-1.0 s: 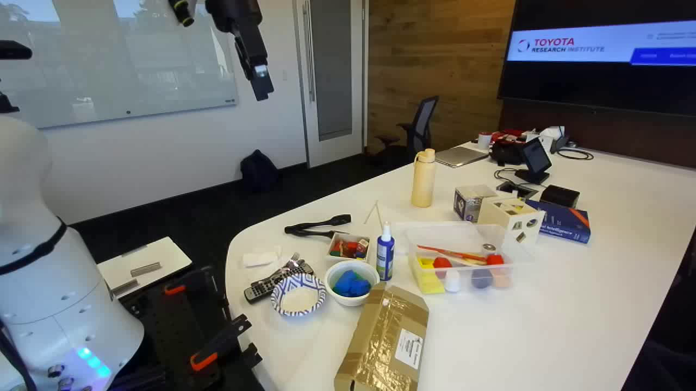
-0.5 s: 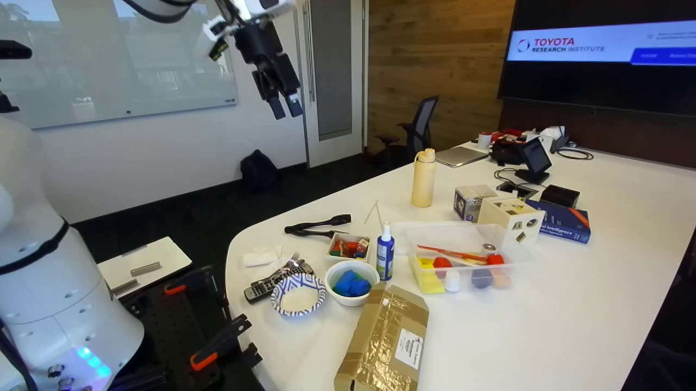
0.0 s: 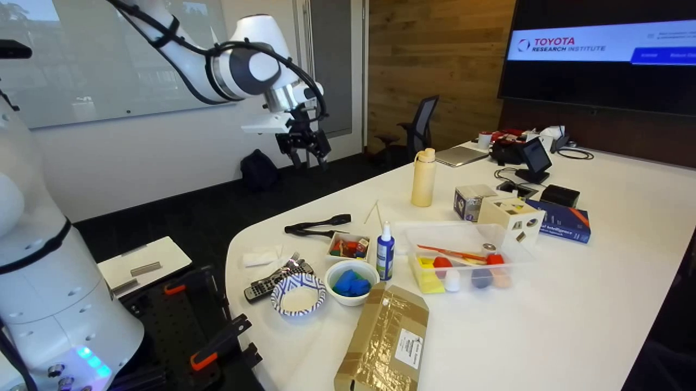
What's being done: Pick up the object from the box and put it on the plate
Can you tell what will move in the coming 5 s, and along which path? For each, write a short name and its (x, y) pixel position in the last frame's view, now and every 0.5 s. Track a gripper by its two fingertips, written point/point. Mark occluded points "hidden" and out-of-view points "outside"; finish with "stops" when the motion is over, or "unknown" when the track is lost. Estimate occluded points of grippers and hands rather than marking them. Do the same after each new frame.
gripper: (324, 168)/(300, 166) (329, 188)/(304, 186) (337, 226)/(313, 220) (339, 233)/(317, 227) (349, 239)/(326, 236) (356, 245)/(334, 242) (360, 248)/(338, 245) (360, 250)/(338, 247) (353, 250)/(344, 249) (353, 249)/(349, 248) (357, 235)/(353, 235)

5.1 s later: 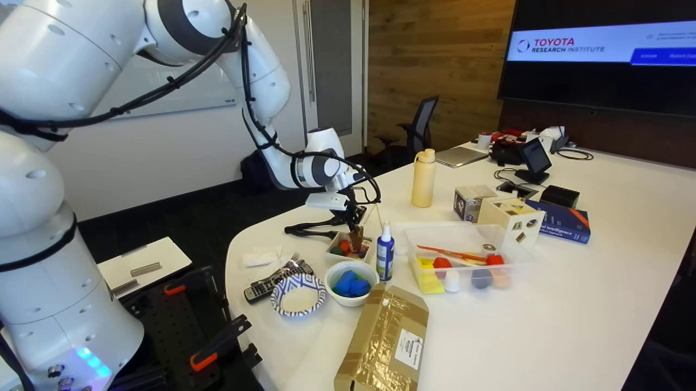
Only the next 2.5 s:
brown snack packet: (356, 239) (339, 235) (310, 253) (286, 273) (288, 285) (294, 285)
gripper: (357, 231)/(354, 231) (346, 224)/(342, 223) (306, 247)/(303, 247) (290, 265)/(289, 264) (293, 278)/(291, 277) (299, 275)/(296, 273)

